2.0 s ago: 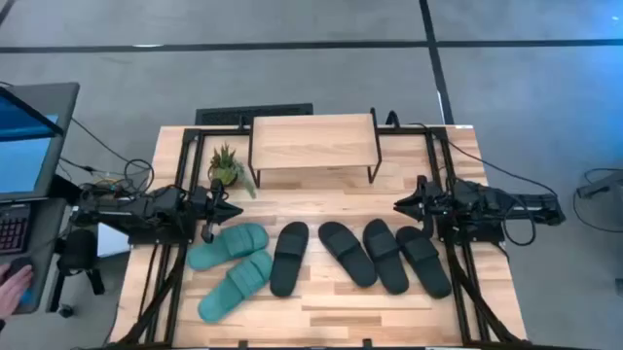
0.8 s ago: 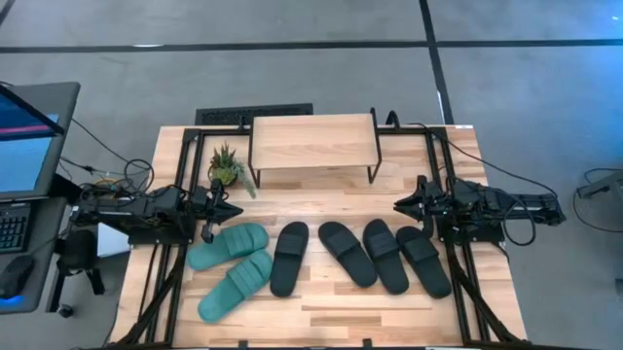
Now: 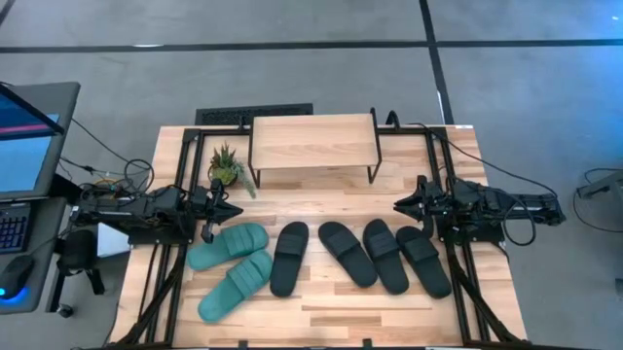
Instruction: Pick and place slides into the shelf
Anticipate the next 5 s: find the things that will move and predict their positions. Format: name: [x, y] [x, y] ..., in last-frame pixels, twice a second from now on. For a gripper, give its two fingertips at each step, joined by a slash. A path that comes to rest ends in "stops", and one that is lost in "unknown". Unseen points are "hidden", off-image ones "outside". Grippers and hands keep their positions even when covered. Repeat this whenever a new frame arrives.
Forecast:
robot's left gripper: [243, 211]/[243, 211] [243, 210]/[243, 210] [236, 182]/[236, 182] [236, 183]/[236, 183] [237, 182]/[237, 182] [237, 194]/[237, 194] [241, 203]/[241, 203] [262, 221]/[262, 221] [279, 240]/[279, 240] [297, 254]/[297, 256] [305, 259]/[305, 263]
robot's right gripper: [393, 208]/[393, 205] [393, 208]/[393, 205] [393, 208]/[393, 205] [397, 198]/[396, 196] [408, 175]/[407, 173] [407, 178]/[405, 177] [398, 189]/[396, 187] [378, 197]/[378, 193] [392, 184]/[391, 181] [405, 194]/[403, 188] [416, 202]/[412, 194]

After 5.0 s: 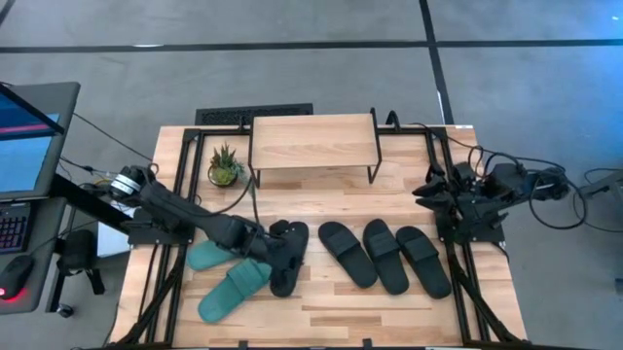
black slide sandal: [289, 259] [289, 259] [289, 259] [289, 259] [289, 259] [289, 259] [289, 258] [289, 256] [288, 253] [294, 246] [294, 218]
robot's left gripper: [304, 259]/[305, 263] [298, 251]/[299, 254] [292, 247]/[293, 254] [292, 252]/[293, 263] [293, 247]/[293, 258] [290, 245]/[290, 256] [290, 241]/[291, 251] [289, 243]/[290, 248] [291, 241]/[291, 241] [294, 231]/[294, 231] [292, 205]/[292, 205]

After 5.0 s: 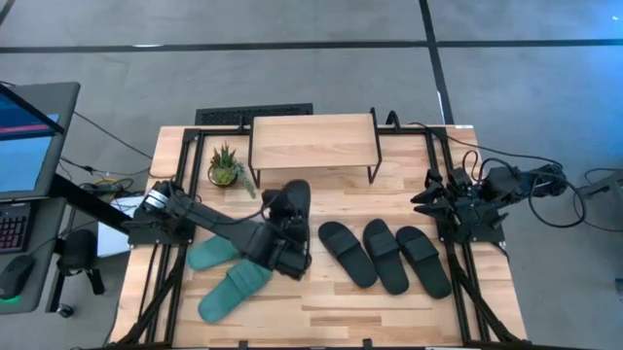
black slide sandal: [294, 218] [289, 185] [286, 153] [282, 139] [279, 136] [277, 138] [274, 140] [272, 141] stops
robot's left gripper: [292, 205]/[292, 205] [283, 172]/[283, 172] [287, 135]/[287, 135] [283, 120]/[283, 120] [279, 125]/[279, 125] [274, 126]/[274, 126] [270, 128]/[270, 128] stops
robot's right gripper: [413, 209]/[409, 201] [413, 209]/[409, 202] [413, 209]/[409, 202] [411, 198]/[409, 191] stops

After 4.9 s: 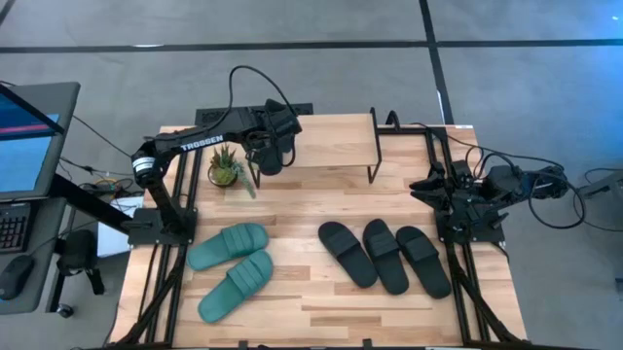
robot's left gripper: [268, 132]/[268, 132] [268, 133]/[267, 136] [267, 132]/[265, 138] [266, 130]/[265, 136] [275, 135]/[275, 141] [279, 159]/[281, 166] [268, 175]/[272, 182] [244, 174]/[250, 180] [234, 180]/[239, 187] [233, 186]/[238, 193] [233, 186]/[238, 193]
robot's right gripper: [410, 193]/[408, 187] [410, 193]/[408, 187] [410, 193]/[408, 187] [410, 193]/[408, 187] [410, 193]/[408, 187] [407, 198]/[405, 191] [387, 226]/[386, 218] [369, 240]/[368, 231] [354, 253]/[353, 245] [348, 253]/[348, 245] [350, 249]/[350, 241]

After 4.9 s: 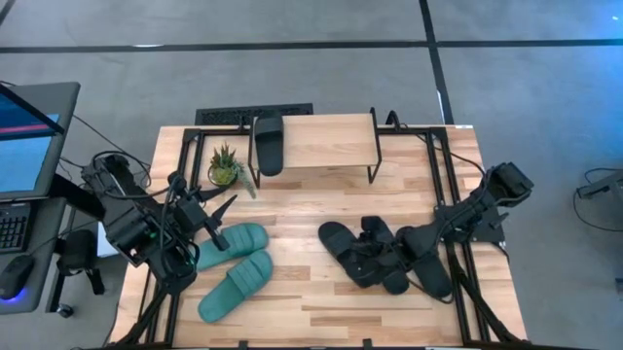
black slide sandal: [348, 254] [348, 254] [347, 252] [345, 250] [342, 248] [337, 242] [332, 222] [327, 188] [321, 154] [313, 144] [308, 137]
robot's right gripper: [350, 249]/[350, 241] [347, 254]/[346, 246] [345, 247]/[344, 239] [343, 248]/[342, 241] [341, 236]/[341, 235] [334, 228]/[334, 228] [328, 211]/[328, 211] [323, 172]/[323, 171] [320, 135]/[320, 135] [313, 128]/[313, 128] [311, 119]/[311, 119]

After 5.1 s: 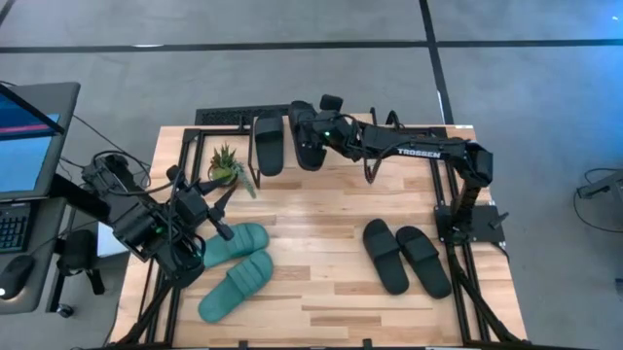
black slide sandal: [307, 135] [307, 132] [302, 137] [302, 139] [300, 141] [298, 143] stops
robot's right gripper: [307, 119]/[307, 119] [308, 120]/[308, 120] [302, 122]/[302, 122] [299, 126]/[299, 126] [296, 128]/[296, 128] [296, 129]/[296, 129] [294, 134]/[295, 131] [292, 137]/[293, 132] [290, 141]/[291, 136] [288, 146]/[290, 137] [287, 156]/[289, 143]

